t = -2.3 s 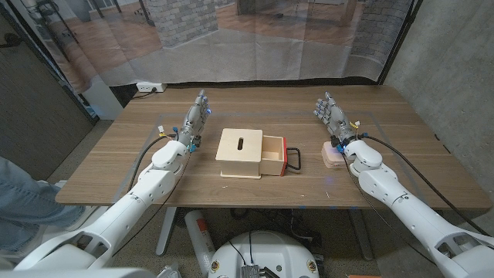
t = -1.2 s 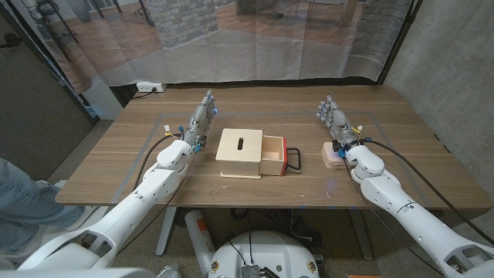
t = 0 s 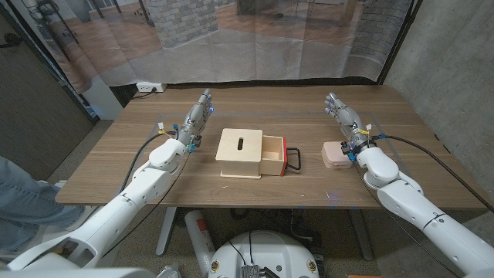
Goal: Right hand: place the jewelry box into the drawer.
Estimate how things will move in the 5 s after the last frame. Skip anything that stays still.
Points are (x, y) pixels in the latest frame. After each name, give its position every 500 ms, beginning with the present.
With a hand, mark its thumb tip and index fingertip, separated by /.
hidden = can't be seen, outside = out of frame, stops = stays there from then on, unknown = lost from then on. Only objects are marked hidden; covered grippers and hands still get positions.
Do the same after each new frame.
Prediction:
right robot hand: (331, 101)/(331, 93) (331, 103)/(333, 97) (330, 105)/(336, 100) (331, 110)/(338, 104) (329, 116)/(339, 108) (325, 122)/(336, 111) (320, 126)/(333, 112) (315, 129)/(329, 112) (313, 132)/(329, 114) (311, 136)/(328, 115) (310, 140)/(328, 117)

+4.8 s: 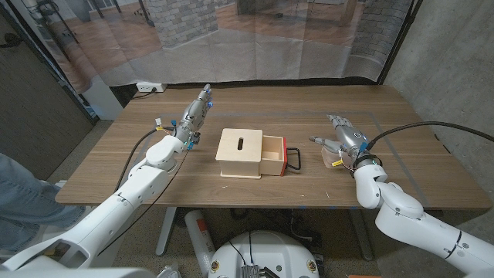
left robot hand: (207, 91)/(208, 85) (207, 91)/(208, 85) (208, 91)/(208, 85) (209, 91)/(210, 85) (211, 92)/(212, 86) (211, 93)/(212, 87) (212, 95)/(214, 88) (213, 95)/(215, 89) (215, 95)/(217, 89) stops
right robot hand: (310, 138)/(327, 116) (312, 142)/(330, 119) (316, 147)/(335, 124) (318, 151)/(338, 129) (320, 153)/(340, 133) (321, 155)/(339, 135) (322, 156)/(338, 136) (324, 159)/(340, 137) (326, 158)/(338, 137) (326, 158)/(337, 138) (325, 158)/(335, 139)

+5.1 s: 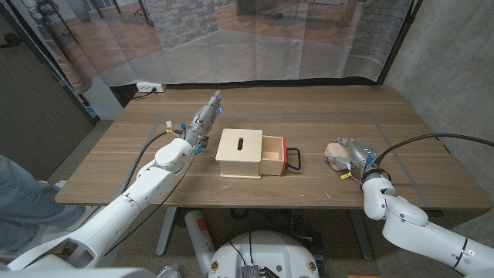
pink jewelry box: (340, 155) (336, 154) (334, 151) (330, 147) (326, 143) (321, 141) (314, 139) (307, 137) (299, 135) (292, 133) (288, 134)
left robot hand: (217, 97)/(219, 90) (217, 97)/(219, 90) (216, 95)/(219, 89) (216, 94)/(218, 88) (215, 93)/(218, 86) (214, 91)/(216, 85) (213, 91)/(216, 85) (213, 91)/(215, 85) (212, 90)/(214, 84) (210, 90)/(212, 84) (207, 91)/(209, 85)
right robot hand: (325, 158)/(334, 140) (321, 155)/(329, 138) (319, 150)/(328, 133) (315, 145)/(324, 130) (310, 141)/(320, 125) (306, 138)/(315, 123) (300, 136)/(307, 121) (292, 135)/(299, 119) (284, 134)/(290, 118) (277, 135)/(281, 117) (273, 137)/(275, 118)

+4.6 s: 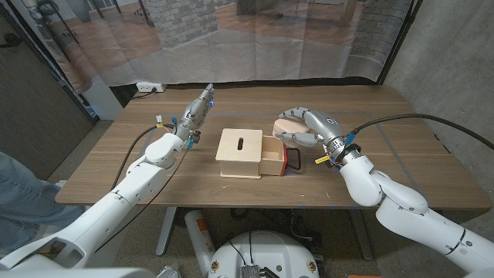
pink jewelry box: (290, 133) (287, 134) (285, 135) (283, 137) (280, 139) (277, 142) (277, 145) stops
right robot hand: (276, 135)/(279, 117) (272, 137)/(274, 118) (270, 139)/(271, 120) (270, 143)/(269, 124) (268, 147)/(265, 127) (266, 151)/(262, 131) (268, 156)/(262, 137) (270, 158)/(263, 140) (270, 159)/(263, 139) (268, 158)/(259, 134) (265, 157)/(256, 129)

